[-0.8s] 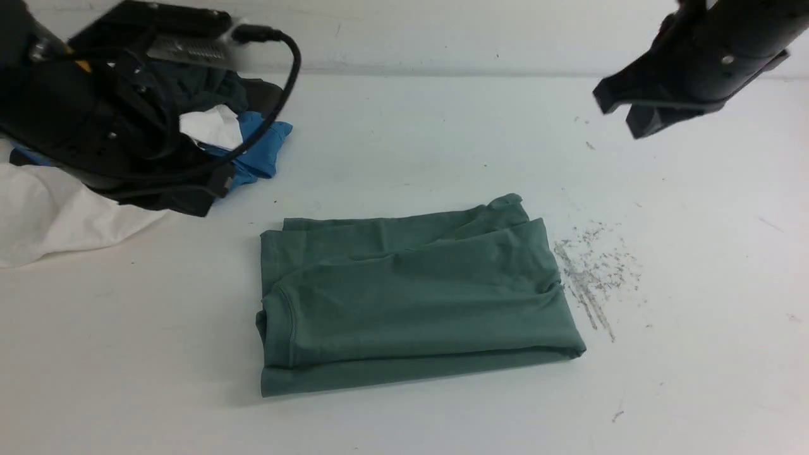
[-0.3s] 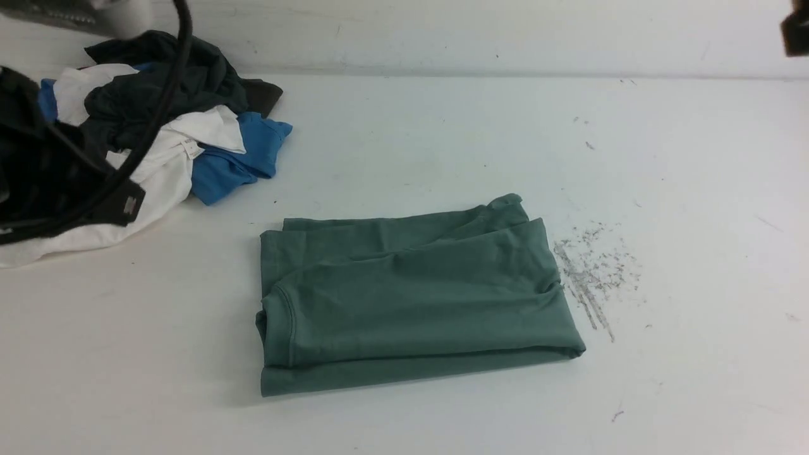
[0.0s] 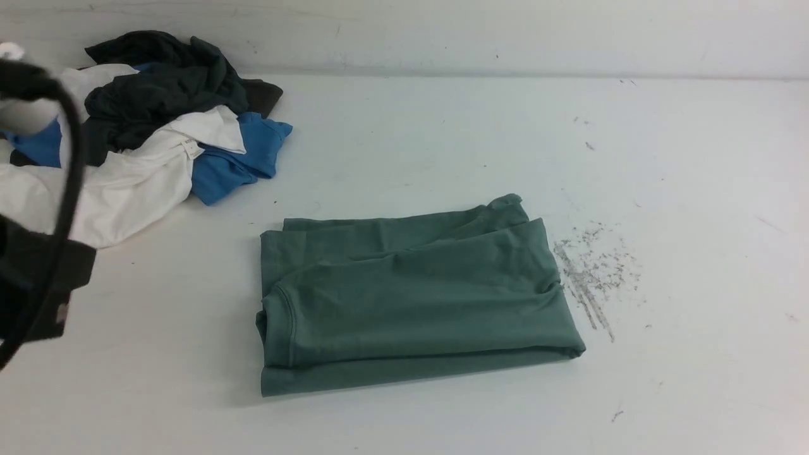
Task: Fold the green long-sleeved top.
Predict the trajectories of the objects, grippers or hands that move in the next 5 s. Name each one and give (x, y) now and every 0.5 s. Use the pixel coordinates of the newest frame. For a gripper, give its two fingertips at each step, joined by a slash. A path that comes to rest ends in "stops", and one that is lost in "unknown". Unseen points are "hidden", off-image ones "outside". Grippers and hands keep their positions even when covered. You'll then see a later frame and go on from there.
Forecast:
robot's left gripper: (79, 260)/(79, 260) outside (28, 389)/(28, 389) (28, 389)/(28, 389) (1, 401)/(1, 401) outside stops

